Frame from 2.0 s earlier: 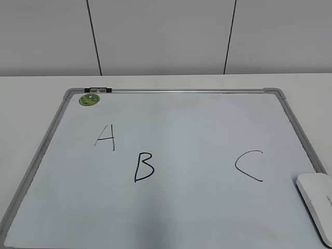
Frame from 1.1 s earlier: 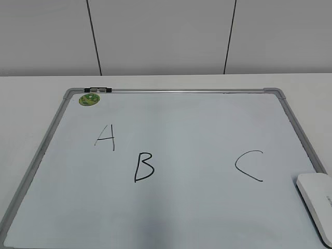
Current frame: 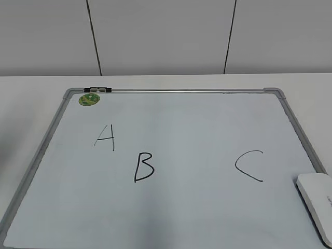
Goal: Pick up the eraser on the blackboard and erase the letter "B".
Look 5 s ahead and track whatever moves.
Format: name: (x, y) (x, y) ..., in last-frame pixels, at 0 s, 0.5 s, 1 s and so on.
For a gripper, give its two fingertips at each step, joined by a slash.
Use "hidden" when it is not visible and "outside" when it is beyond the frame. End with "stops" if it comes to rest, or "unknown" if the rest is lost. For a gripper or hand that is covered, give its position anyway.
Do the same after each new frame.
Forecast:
left gripper: outside (21, 137)/(0, 141) (36, 145)/(9, 148) (41, 146)/(20, 149) (49, 145)/(31, 146) (49, 145)/(33, 147) (48, 147)/(34, 148) (48, 148)/(37, 149) (47, 148)/(38, 149) stops

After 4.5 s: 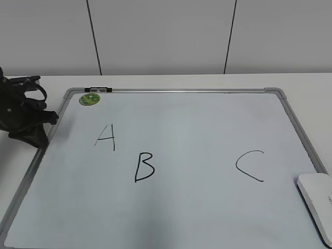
white board eraser: (325, 209) (325, 209) (325, 209) (325, 209) (325, 209) (325, 209) (325, 209) (327, 207) (309, 178) (256, 158) (206, 159)
right gripper: outside outside outside (329, 208)/(331, 206) (322, 210)/(331, 208) (315, 211)/(331, 209) (311, 212)/(331, 210) (310, 211)/(331, 208) (292, 181)/(321, 175) (239, 163)/(275, 149) (191, 165)/(221, 145)

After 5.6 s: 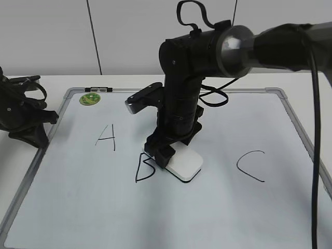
white board eraser: (173, 159) (151, 171) (130, 182) (128, 184) (160, 160) (187, 126) (208, 105) (261, 116) (279, 125) (298, 133) (298, 142)
right gripper: (161, 165)/(185, 147) (139, 181)/(164, 159) (118, 196)/(143, 170) (114, 198)/(140, 171) (147, 171)/(172, 148) (175, 134)/(199, 114) (194, 111)/(223, 94) (244, 119)/(279, 108) (263, 126)/(298, 120) (282, 132)/(317, 131) (282, 139)/(317, 140)

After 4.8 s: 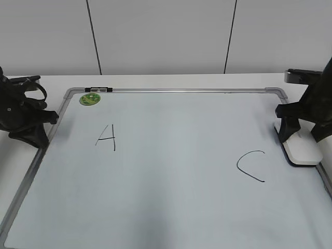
left gripper: (46, 147)/(39, 148) (46, 147)/(39, 148) (54, 135)/(34, 137) (41, 104)/(18, 106) outside outside outside outside outside outside outside
right gripper: (282, 141)/(316, 141) (283, 137)/(317, 139) (292, 96)/(327, 98) (321, 51)/(331, 53) outside outside outside outside outside outside outside

